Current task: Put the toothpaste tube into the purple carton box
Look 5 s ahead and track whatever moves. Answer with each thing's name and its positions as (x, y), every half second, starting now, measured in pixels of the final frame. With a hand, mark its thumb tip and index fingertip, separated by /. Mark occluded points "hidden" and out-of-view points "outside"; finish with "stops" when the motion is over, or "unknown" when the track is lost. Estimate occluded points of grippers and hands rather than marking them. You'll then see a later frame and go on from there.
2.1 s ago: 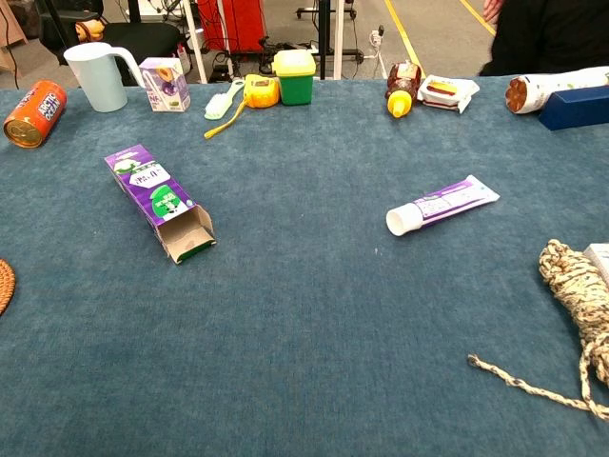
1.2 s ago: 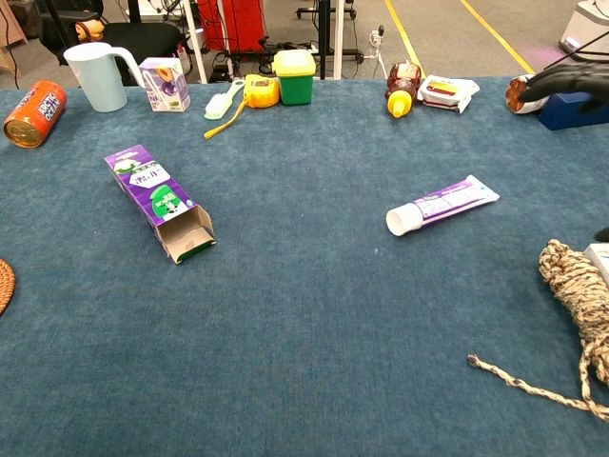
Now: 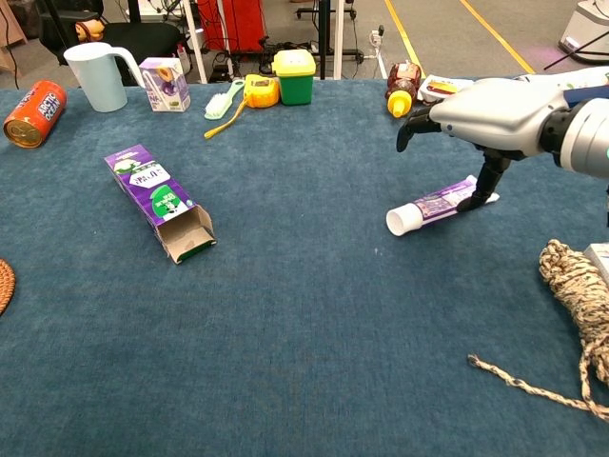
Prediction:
purple and white toothpaste tube: (442, 206) (442, 206) (437, 204) (429, 201) (443, 181) (478, 162) (528, 158) (546, 146) (564, 142) (579, 130) (584, 134)
left robot hand: outside outside outside outside outside outside outside (4, 180)/(86, 60) (57, 169)/(158, 87) (108, 194)/(204, 135) (125, 201)/(216, 149)
right robot hand: (458, 208)/(399, 150) (461, 217)/(408, 166) (453, 217)/(413, 178) (439, 208)/(420, 187) (452, 189)/(440, 170) (487, 173)/(478, 151) (534, 170)/(528, 147) (553, 158)/(548, 135) (570, 153)/(569, 130) (584, 142)/(583, 119) (590, 145)/(589, 122)

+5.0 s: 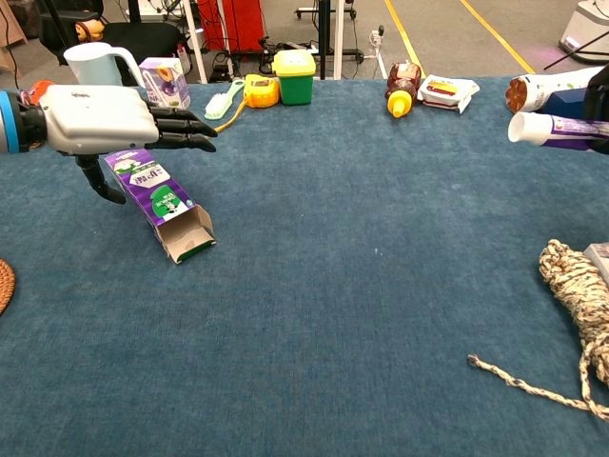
purple and white toothpaste tube: (584, 134) (590, 132) (594, 128) (589, 114) (564, 111) (533, 106) (490, 103) (472, 111) (478, 111) (475, 111) (469, 106)
purple carton box: (158, 201) (158, 201) (159, 203) (178, 178) (204, 131) (247, 124) (281, 137) (295, 131) (304, 132) (304, 134) (315, 143)
left robot hand: (125, 201)/(216, 149) (128, 207)/(215, 161) (136, 208)/(180, 185) (151, 191)/(193, 157) (179, 146)/(219, 107) (226, 138)/(263, 98) (260, 152)/(296, 111) (278, 149)/(311, 105) (287, 153)/(318, 107) (290, 156)/(315, 109) (301, 166)/(323, 118)
right robot hand: (590, 145)/(589, 122) (597, 143)/(596, 120) (601, 140)/(600, 116) (599, 127)/(597, 101) (572, 122)/(567, 96) (539, 118)/(532, 90) (496, 114)/(490, 87) (477, 123)/(471, 94) (479, 123)/(475, 94) (476, 123)/(470, 93) (474, 120)/(467, 89)

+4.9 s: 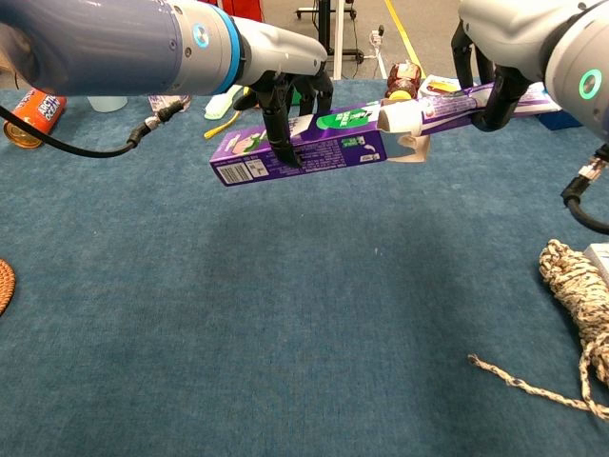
purple and white toothpaste tube: (469, 108) (468, 102) (468, 101) (465, 102) (459, 102) (450, 102) (440, 102) hidden hidden hidden hidden
purple carton box: (314, 142) (317, 145) (318, 145) (319, 145) (325, 145) (333, 141) (345, 134) (354, 131) (355, 131) (346, 126) (293, 135)
left robot hand: (300, 166)/(323, 117) (304, 168)/(323, 121) (306, 167)/(322, 119) (309, 168)/(324, 119) (316, 167)/(332, 119) (324, 162)/(339, 115) (334, 157)/(348, 107) (343, 156)/(357, 103) (343, 157)/(356, 104) (334, 151)/(346, 97) (282, 158)/(303, 110)
right robot hand: (473, 121)/(466, 90) (480, 116)/(472, 85) (485, 118)/(475, 86) (485, 118)/(473, 88) (479, 117)/(467, 86) (471, 119)/(459, 86) (453, 121)/(441, 85) (439, 118)/(424, 73) (448, 100)/(427, 35) (500, 54)/(485, 0) (569, 84)/(561, 0)

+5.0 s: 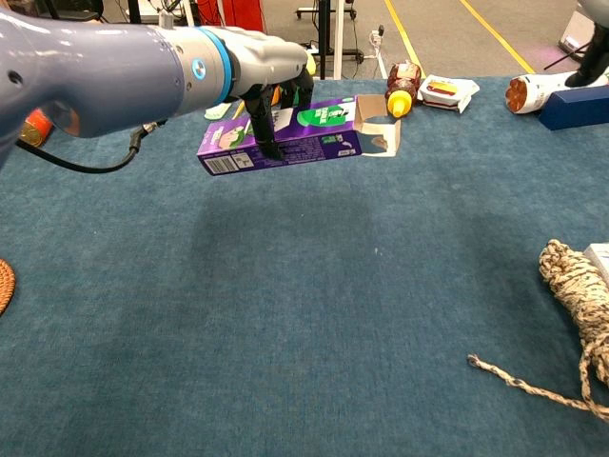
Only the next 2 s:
purple carton box: (293, 135) (318, 190) (322, 196) stops
left robot hand: (282, 158)/(303, 110) (286, 169)/(323, 96) (285, 151)/(319, 64) (110, 91)/(114, 0) outside

